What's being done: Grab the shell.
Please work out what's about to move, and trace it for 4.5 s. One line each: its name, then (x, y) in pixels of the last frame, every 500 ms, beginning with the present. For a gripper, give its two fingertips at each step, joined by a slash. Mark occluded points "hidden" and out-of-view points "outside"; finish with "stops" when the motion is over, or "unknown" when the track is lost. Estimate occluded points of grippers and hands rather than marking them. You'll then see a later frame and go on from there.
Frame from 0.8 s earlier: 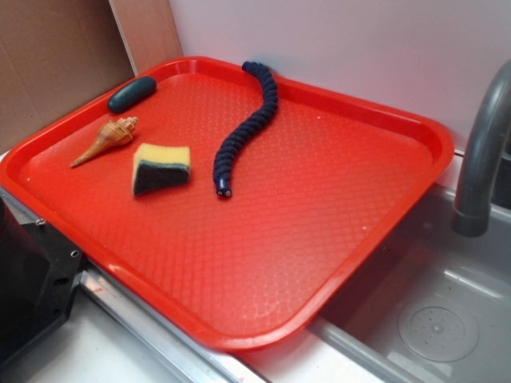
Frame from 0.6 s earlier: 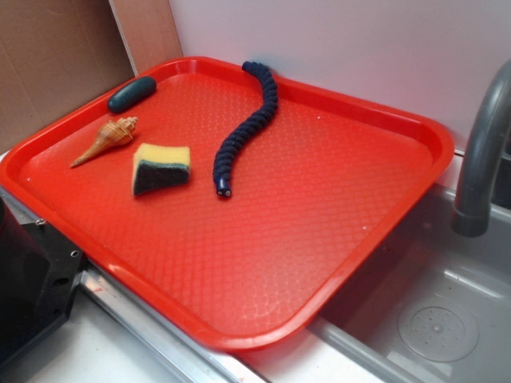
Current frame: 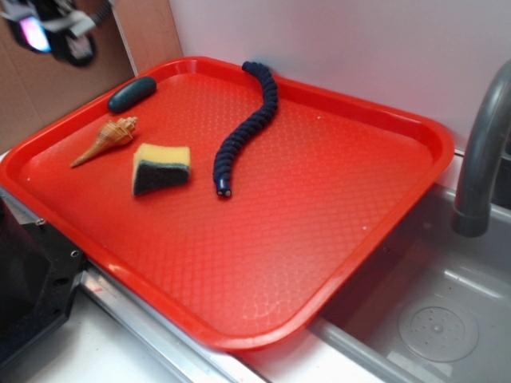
tan spiral seashell: (109, 138) (104, 142) (84, 161) (75, 169) (74, 170) (73, 170) (73, 170) (71, 161) (76, 93) (81, 26)
black robot gripper: (42, 50)/(80, 63) (97, 95)/(125, 118) (100, 136)/(122, 157) (91, 130)/(109, 146) (76, 92)/(90, 101) (34, 101)/(71, 108) (33, 144)/(81, 145) (51, 163)/(94, 168) (60, 94)/(103, 105) (70, 24)/(111, 42)

